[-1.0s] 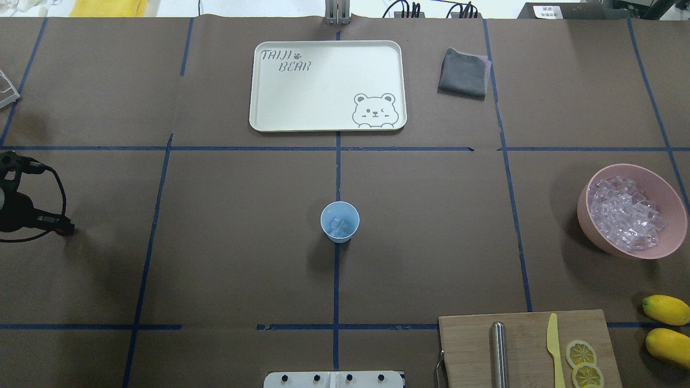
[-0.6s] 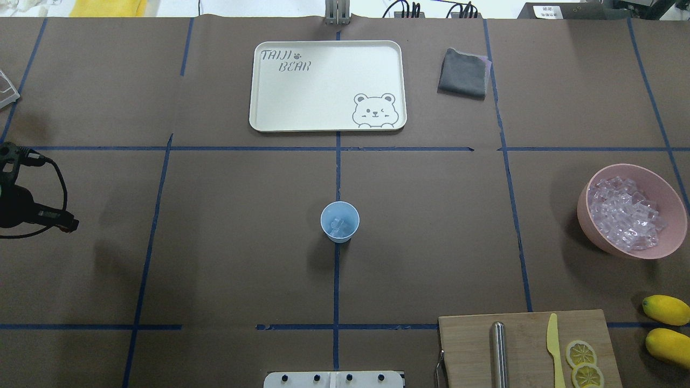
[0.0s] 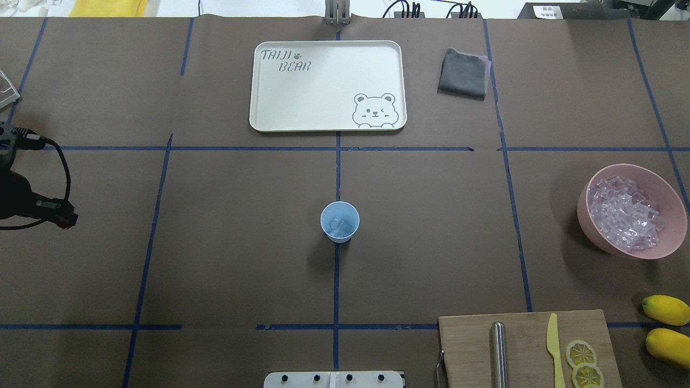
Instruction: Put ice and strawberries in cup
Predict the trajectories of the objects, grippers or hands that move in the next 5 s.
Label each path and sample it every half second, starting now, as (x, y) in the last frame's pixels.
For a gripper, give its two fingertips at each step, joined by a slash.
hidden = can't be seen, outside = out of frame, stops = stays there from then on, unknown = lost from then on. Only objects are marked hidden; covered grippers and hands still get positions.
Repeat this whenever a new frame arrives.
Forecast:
red strawberry: (67, 221) (85, 208) (135, 208) (190, 224) (275, 215) (325, 206) (337, 217) (344, 222) stops
robot's left gripper: (62, 215)/(77, 217) (77, 201)/(94, 203) (134, 206)/(152, 208) (212, 224)/(231, 224) (282, 208)/(299, 207) (323, 206)/(338, 204) (327, 212)/(342, 211) (314, 213)/(357, 208) (256, 192)/(302, 190) (122, 143)/(167, 152) outside

